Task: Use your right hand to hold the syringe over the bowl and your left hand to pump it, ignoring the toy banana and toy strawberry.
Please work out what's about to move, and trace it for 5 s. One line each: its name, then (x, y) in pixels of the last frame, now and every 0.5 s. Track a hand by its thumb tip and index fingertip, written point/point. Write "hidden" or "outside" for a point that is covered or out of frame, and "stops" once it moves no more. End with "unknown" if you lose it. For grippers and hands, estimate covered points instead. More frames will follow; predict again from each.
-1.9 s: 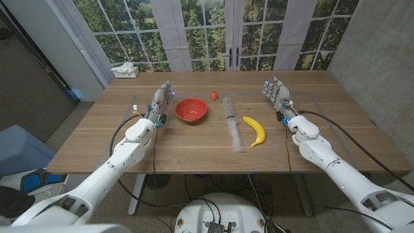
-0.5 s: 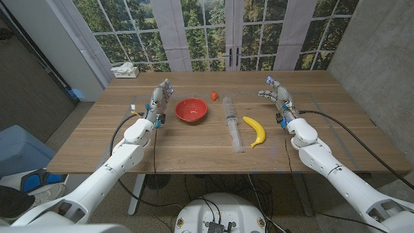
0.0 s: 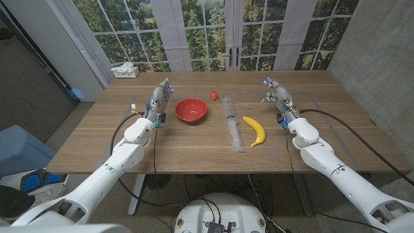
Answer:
right robot hand: (262, 102)/(267, 78) (267, 104)/(267, 78) (266, 105)/(265, 78) (264, 105)/(262, 79) (260, 101)/(258, 79) (254, 94)/(253, 80) (249, 92)/(247, 80) (245, 94)/(242, 81) (243, 97)/(237, 82) (239, 100)/(231, 85) (237, 104)/(226, 89)

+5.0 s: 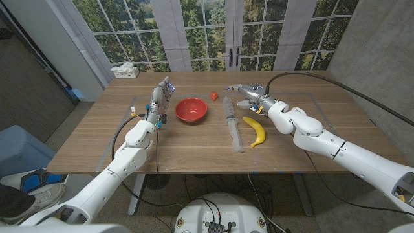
right robot hand: (237, 104)/(226, 89) (235, 108)/(222, 93) (234, 111)/(220, 96) (234, 113)/(218, 98) (234, 116)/(218, 102) (235, 119)/(219, 109) (235, 119)/(221, 112) (235, 117)/(224, 111) (236, 115)/(225, 110) stops

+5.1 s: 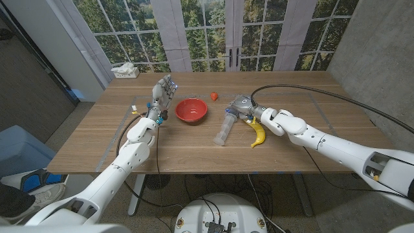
large clear plastic syringe: (229, 121) (230, 120) (229, 119) (228, 113) (227, 107) (224, 101) (220, 97) (212, 96) (204, 95) (196, 94) (188, 92)
left robot hand: (162, 80)/(169, 75) (163, 78)/(170, 73) (164, 77)/(171, 72) (164, 76)/(171, 71) (164, 75)/(171, 70) (162, 75)/(169, 69) (158, 76)/(164, 69) (152, 78)/(158, 70) (146, 80)/(153, 71) (142, 81)/(148, 71) (137, 82)/(142, 71)
right robot hand: (239, 115)/(226, 110) (239, 115)/(227, 110) (240, 114)/(228, 108) (240, 109)/(229, 102) (240, 103)/(229, 95) (238, 100)/(228, 90) (234, 97)/(224, 86) (227, 96)/(217, 84) (219, 96)/(210, 83) (213, 95)/(204, 82) (207, 95)/(197, 81)

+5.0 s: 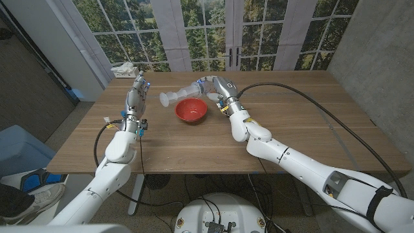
large clear plastic syringe: (188, 92) (181, 91) (175, 91) (171, 93) (168, 94) (166, 94) (165, 95) (162, 95) (159, 96) (156, 100) (155, 102)
left robot hand: (137, 82)/(142, 71) (134, 80)/(138, 68) (130, 79)/(130, 68) (127, 77)/(125, 67) (127, 75)/(122, 64) (124, 75)/(117, 63) (119, 74)/(111, 60) (116, 71)/(104, 53) (118, 68)/(103, 49) (126, 65)/(106, 47) (133, 64)/(109, 46)
right robot hand: (207, 95)/(197, 81) (201, 95)/(192, 80) (195, 96)/(186, 81) (191, 99)/(182, 84) (188, 100)/(179, 86) (186, 101)/(176, 87) (184, 102)/(175, 87) (182, 103)/(173, 89) (179, 105)/(171, 91) (178, 108)/(169, 95) (177, 109)/(169, 96)

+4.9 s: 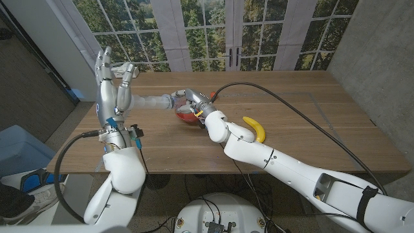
large clear plastic syringe: (155, 102) (156, 102) (156, 103) (157, 103) (158, 102) (159, 102) (160, 102) (162, 103) stops
left robot hand: (132, 64)/(109, 47) (135, 63)/(111, 46) (138, 63)/(115, 45) (141, 62)/(117, 44) (142, 61)/(120, 44) (144, 61)/(122, 44) (145, 61)/(125, 44) (148, 62)/(128, 45) (150, 63)/(131, 47) (153, 64)/(135, 49) (157, 65)/(139, 51)

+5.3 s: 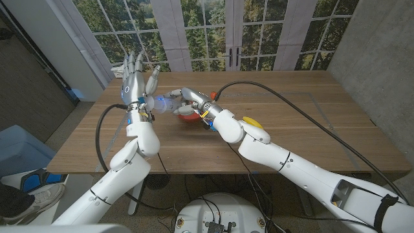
large clear plastic syringe: (165, 104) (166, 104) (167, 104) (168, 103) (168, 102) (171, 98) (176, 94) (181, 89) (189, 86) (197, 85) (205, 83)
left robot hand: (158, 65)/(142, 52) (159, 65)/(143, 52) (160, 65)/(144, 51) (161, 65)/(144, 50) (162, 63)/(145, 47) (161, 63)/(145, 47) (160, 64)/(146, 48) (159, 65)/(149, 52) (158, 66)/(150, 55) (156, 67)/(150, 58) (154, 67)/(149, 60)
right robot hand: (174, 112)/(160, 98) (174, 112)/(161, 98) (174, 112)/(161, 98) (175, 111)/(161, 97) (176, 109)/(162, 95) (178, 106)/(165, 91) (181, 101)/(169, 87) (187, 97)/(175, 82) (194, 94)/(183, 79) (202, 93)/(192, 78) (211, 91)/(201, 77)

